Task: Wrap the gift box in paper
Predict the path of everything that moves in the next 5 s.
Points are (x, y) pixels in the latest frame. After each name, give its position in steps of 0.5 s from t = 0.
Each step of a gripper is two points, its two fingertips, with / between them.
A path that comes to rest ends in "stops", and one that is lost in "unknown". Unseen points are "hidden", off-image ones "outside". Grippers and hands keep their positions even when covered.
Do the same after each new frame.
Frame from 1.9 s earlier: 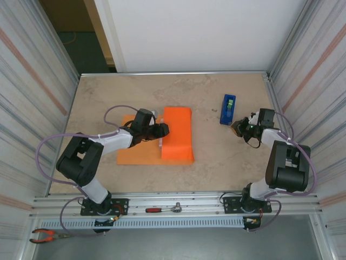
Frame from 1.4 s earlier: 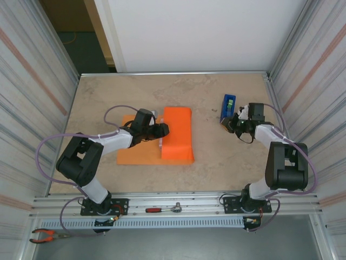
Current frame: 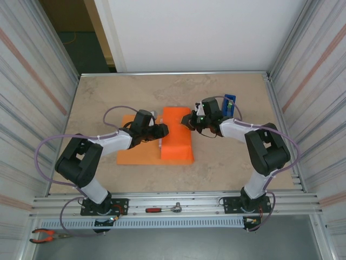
orange wrapping paper: (157, 138) (157, 138) (157, 138) (158, 138) (160, 137) (162, 136) (164, 136) (168, 135) (171, 135) stops
robot's left gripper: (160, 131)/(167, 129) (150, 132)/(158, 130) (116, 146)/(124, 138) (114, 148)/(123, 141) (128, 141)/(137, 135) (130, 135)/(135, 132) (135, 131)/(137, 130) (153, 123)/(153, 123) (171, 130)/(171, 130) (174, 134)/(174, 134) (174, 134)/(174, 134)
robot's right gripper: (181, 121)/(182, 121) (181, 122)/(182, 123) (181, 122)/(181, 123) (181, 122)/(181, 123) (181, 122)/(181, 123) (181, 123)/(181, 123) (178, 123)/(181, 124) (178, 123)/(180, 124) (177, 124)/(179, 124) (175, 122)/(180, 124) (174, 119)/(183, 123)

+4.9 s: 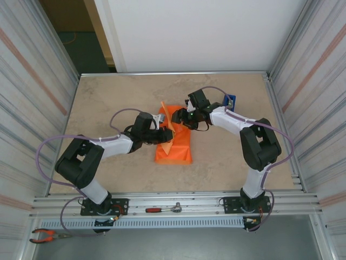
robot's left gripper: (174, 134)/(174, 134) (174, 134)/(174, 134) (174, 134)/(174, 134) (173, 135)/(173, 135) (173, 135)/(173, 135) (173, 126)/(173, 126) (178, 137)/(179, 137) (180, 137)/(180, 137) (180, 137)/(180, 137) (178, 133)/(182, 132) (158, 121)/(163, 119)
robot's right gripper: (174, 120)/(182, 123) (179, 118)/(188, 122) (186, 113)/(198, 121) (182, 114)/(192, 120) (182, 125)/(184, 126) (183, 126)/(184, 127) (182, 126)/(183, 127) (178, 107)/(190, 113) (177, 114)/(189, 120) (182, 123)/(187, 125) (182, 123)/(186, 126)

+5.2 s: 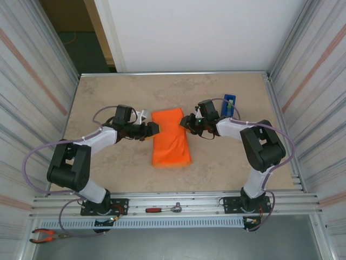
robot's right gripper: (181, 124)/(185, 127) (181, 124)/(184, 127) (180, 124)/(184, 127) (181, 123)/(188, 128) (229, 100)/(234, 108) (233, 109)/(235, 114) (232, 111)/(233, 115) (231, 111)/(233, 114) (231, 111)/(232, 113) stops

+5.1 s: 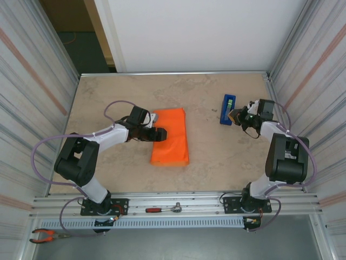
robot's left gripper: (154, 135)/(165, 136) (154, 135)/(165, 136) (154, 135)/(165, 136) (154, 135)/(165, 136) (154, 135)/(165, 136) (154, 135)/(165, 136) (154, 135)/(165, 136) (154, 135)/(165, 136) (154, 135)/(165, 136) (154, 135)/(165, 135) (149, 128)/(161, 128)
robot's right gripper: (230, 114)/(230, 114) (230, 121)/(230, 121) (217, 122)/(217, 122) (184, 118)/(184, 118) (186, 128)/(186, 128) (183, 126)/(190, 128) (188, 128)/(188, 128) (186, 130)/(187, 130) (189, 128)/(189, 128) (189, 132)/(190, 132) (185, 130)/(198, 133)

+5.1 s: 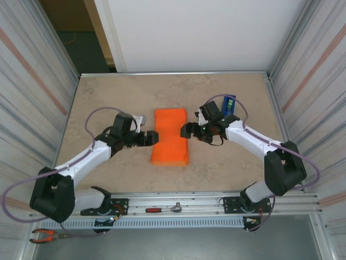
orange wrapping paper: (170, 137) (171, 136) (172, 135) (172, 135) (172, 135) (172, 134) (171, 133) (171, 131) stops
robot's left gripper: (146, 136)/(158, 136) (151, 148)/(163, 149) (152, 149)/(163, 150) (153, 148)/(163, 149) (160, 133)/(173, 138) (160, 134)/(171, 144) (160, 132)/(169, 142) (160, 132)/(170, 141) (161, 132)/(170, 141) (157, 132)/(168, 140) (145, 143)/(152, 144)
robot's right gripper: (183, 134)/(197, 137) (182, 149)/(195, 151) (184, 149)/(196, 150) (190, 150)/(192, 150) (191, 149)/(191, 149) (190, 149)/(191, 149) (187, 148)/(195, 150) (186, 147)/(186, 147) (177, 143)/(182, 146) (175, 142)/(182, 146) (182, 136)/(187, 139)

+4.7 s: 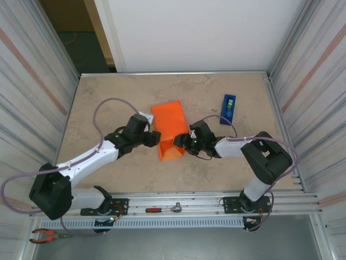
robot's left gripper: (146, 130)/(157, 133) (149, 148)/(153, 148) (154, 150)/(157, 150) (161, 150)/(165, 150) (169, 147)/(172, 148) (171, 145)/(174, 145) (165, 139)/(171, 139) (160, 129)/(165, 129) (159, 126)/(167, 128) (159, 115)/(170, 117) (153, 110)/(165, 113)
robot's right gripper: (174, 141)/(182, 146) (191, 140)/(191, 140) (183, 147)/(183, 147) (183, 147)/(183, 148) (182, 148)/(182, 148) (179, 148)/(180, 148) (181, 150)/(181, 150) (178, 144)/(178, 144) (178, 143)/(179, 143) (177, 145)/(177, 145) (177, 148)/(177, 148)

